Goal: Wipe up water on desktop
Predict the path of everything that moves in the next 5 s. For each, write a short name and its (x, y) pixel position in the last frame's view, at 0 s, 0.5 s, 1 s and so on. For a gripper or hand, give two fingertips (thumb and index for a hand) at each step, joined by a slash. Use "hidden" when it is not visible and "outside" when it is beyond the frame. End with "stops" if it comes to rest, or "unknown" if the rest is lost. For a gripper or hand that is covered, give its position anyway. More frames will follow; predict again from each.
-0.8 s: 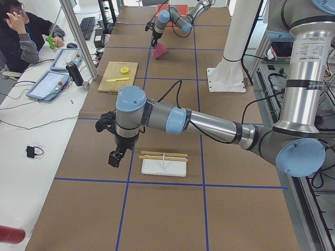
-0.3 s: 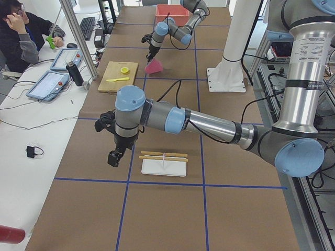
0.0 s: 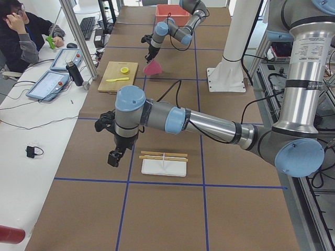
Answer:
pink cloth: (152, 68) (157, 48) (163, 27) (168, 7) (170, 4) (173, 4) (175, 5) (169, 14) stops
hand on the left: (6, 19)/(7, 14) (20, 24)/(21, 19) (34, 28)/(35, 25) (47, 32)/(50, 30) (50, 34)/(52, 34) (52, 37)/(54, 38) (53, 39)/(56, 42) (55, 38)/(58, 41) (56, 38)/(59, 41) stops
robot's left gripper: (116, 165)/(129, 150) (120, 170)/(132, 154) (136, 183)/(144, 164) (148, 187)/(153, 167) stops
robot's right gripper: (148, 63)/(148, 63) (152, 44)/(152, 44) (154, 21)/(155, 20) (161, 2)/(161, 2) outside outside (170, 4)/(170, 4) (165, 7)/(165, 5) (156, 7)/(156, 3) (163, 9)/(163, 4) (167, 5)/outside

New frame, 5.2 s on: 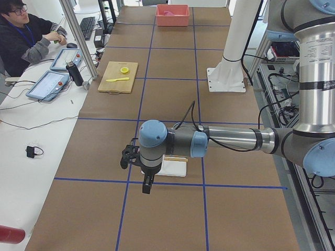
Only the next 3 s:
hand on the left: (58, 37)/(61, 40) (56, 36)/(59, 39) (55, 35)/(58, 37) (54, 34)/(56, 36) (44, 27)/(47, 27) (35, 23)/(39, 23) (28, 21)/(31, 20)

